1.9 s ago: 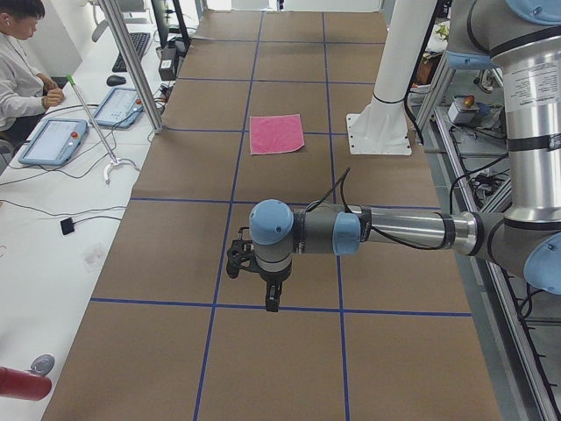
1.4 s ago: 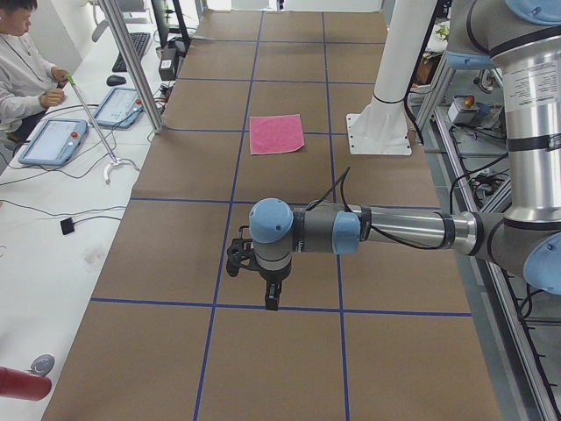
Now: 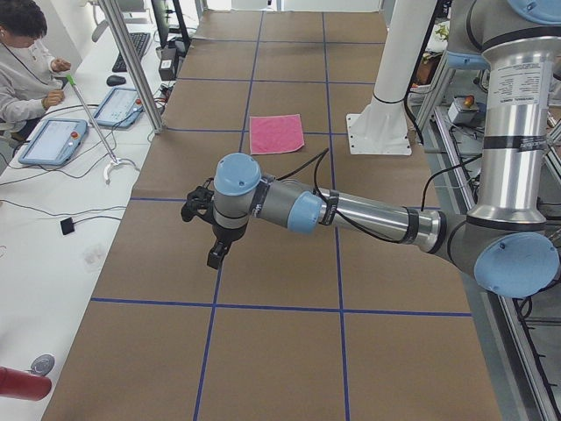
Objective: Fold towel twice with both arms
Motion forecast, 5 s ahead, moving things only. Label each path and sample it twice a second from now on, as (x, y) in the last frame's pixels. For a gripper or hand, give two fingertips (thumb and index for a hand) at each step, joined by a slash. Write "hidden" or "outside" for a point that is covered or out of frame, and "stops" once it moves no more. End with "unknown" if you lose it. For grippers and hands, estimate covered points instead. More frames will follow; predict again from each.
hand on the left: (61, 91)/(65, 96) (45, 101)/(49, 106) (28, 111)/(33, 116) (23, 120)/(27, 126) (25, 130)/(30, 136) stops
hand on the right: (66, 62)/(70, 66) (46, 47)/(47, 47) (26, 31)/(24, 29) (12, 26)/(9, 22) (4, 28)/(1, 23) (4, 25)/(0, 18) outside outside outside outside outside
robot's left gripper: (218, 265)/(233, 238) (206, 249)/(225, 225) (223, 217)/(236, 193) (253, 186)/(257, 162) (278, 162)/(276, 140) (295, 152)/(289, 132) (301, 146)/(291, 128) (302, 148)/(293, 134) (304, 147)/(298, 137) (304, 147)/(300, 140) (304, 149)/(300, 143)
robot's right gripper: (270, 6)/outside (267, 3)/outside (262, 11)/(261, 5) (263, 29)/(266, 26) (269, 48)/(275, 46) (276, 64)/(284, 64) (282, 74)/(290, 74) stops

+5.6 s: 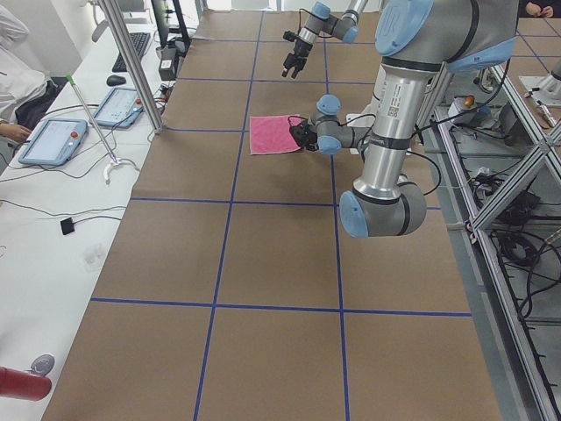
robot's right gripper: (284, 77)/(293, 79) (287, 89)/(295, 90) (291, 106)/(299, 106) (295, 113)/(303, 112) (295, 114)/(302, 113) (294, 114)/(300, 113) (294, 114)/(301, 113) (294, 116)/(300, 115) stops

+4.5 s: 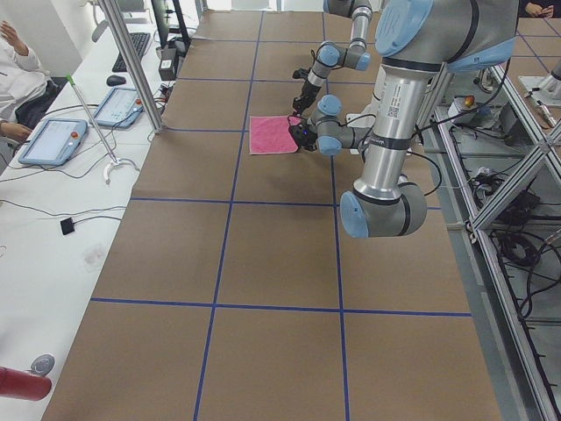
hand on the right: (4, 32)/(3, 22) (3, 34)/(2, 25) stops
robot's left gripper: (299, 147)/(299, 147) (299, 147)/(299, 147) (300, 144)/(300, 144) (302, 133)/(302, 132) (306, 126)/(305, 126) (300, 133)/(300, 133) (291, 134)/(291, 134) (287, 135)/(287, 135) (282, 138)/(282, 138) (277, 138)/(277, 138) (274, 139)/(274, 139)
robot's right gripper: (294, 116)/(299, 115) (296, 115)/(296, 115) (295, 113)/(295, 113) (301, 105)/(301, 105) (307, 98)/(307, 98) (303, 104)/(303, 104) (294, 104)/(294, 104) (287, 102)/(287, 102) (284, 105)/(284, 105) stops

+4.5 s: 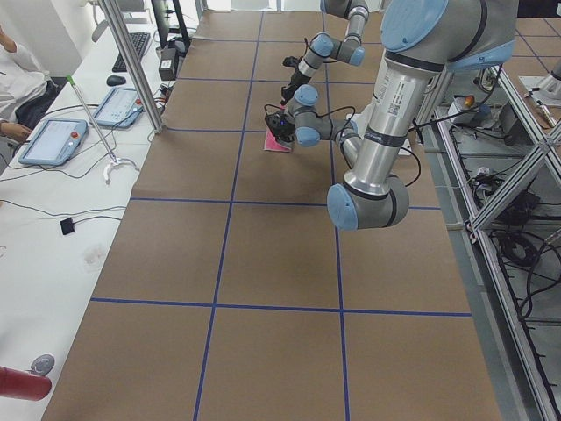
hand on the right: (2, 34)/(0, 27) (2, 35)/(0, 29) (2, 37)/(0, 31) (3, 38)/(0, 32) (3, 38)/(0, 32) (3, 38)/(0, 32) (11, 35)/(7, 28) (20, 33)/(14, 23) (15, 34)/(10, 25) (8, 35)/(4, 27) (3, 36)/(0, 29)
robot's left gripper: (277, 138)/(277, 138) (274, 139)/(274, 139) (272, 143)/(271, 140) (272, 147)/(266, 130) (274, 146)/(268, 128) (283, 151)/(277, 132) (290, 152)/(284, 135) (290, 151)/(285, 138) (289, 151)/(285, 140) stops
robot's right gripper: (282, 105)/(282, 105) (280, 104)/(280, 104) (276, 103)/(278, 103) (266, 98)/(277, 97) (258, 87)/(267, 81) (251, 68)/(256, 59) (250, 53)/(250, 43) stops

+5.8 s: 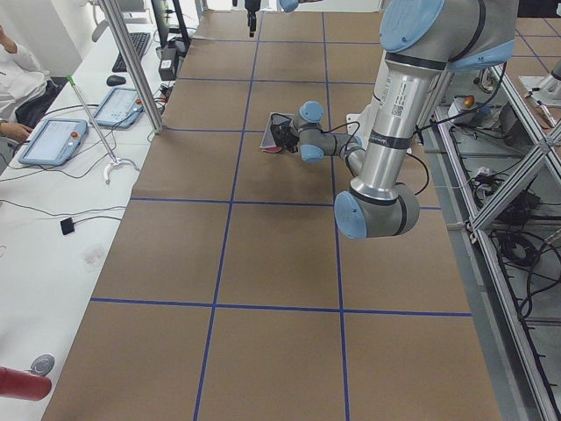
pink and grey towel: (278, 132) (275, 136) (275, 139) (276, 141) (278, 144) (277, 138) stops
robot's left gripper: (283, 146)/(283, 146) (278, 146)/(278, 145) (277, 151)/(277, 151) (279, 151)/(279, 150) (280, 137)/(280, 137) (280, 124)/(280, 123) (281, 118)/(281, 118) (281, 120)/(281, 113) (280, 120)/(281, 102) (266, 133)/(270, 117) (242, 173)/(253, 157)
robot's right gripper: (252, 38)/(250, 28) (259, 16)/(256, 7) (264, 9)/(260, 0) (265, 8)/outside (264, 8)/outside (264, 8)/outside (264, 8)/outside (264, 8)/outside (265, 9)/outside (271, 7)/outside (279, 5)/outside

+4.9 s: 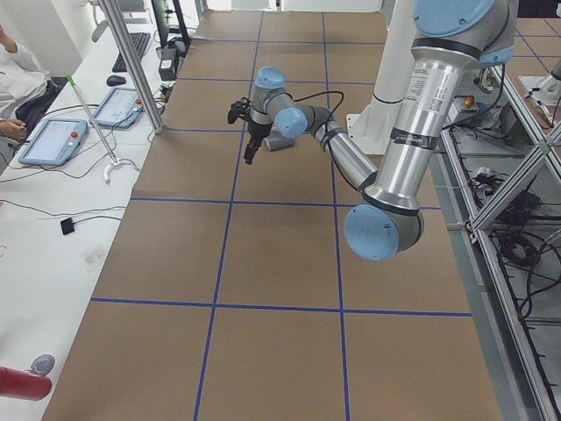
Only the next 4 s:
hand on the left: (24, 123)/(26, 130) (24, 123)/(26, 130) (24, 124)/(26, 131) (23, 121)/(26, 128) (20, 111)/(24, 120) (18, 103)/(23, 112) outside outside outside
hand on the right: (3, 36)/(0, 29) (3, 36)/(0, 29) (3, 36)/(0, 29) (3, 37)/(0, 30) (3, 39)/(0, 32) (4, 41)/(0, 34) (4, 42)/(1, 36) stops
robot's left gripper: (248, 163)/(257, 147) (230, 214)/(246, 195) (233, 278)/(247, 251) (253, 324)/(263, 290) (260, 324)/(266, 290) (265, 321)/(269, 286) stops

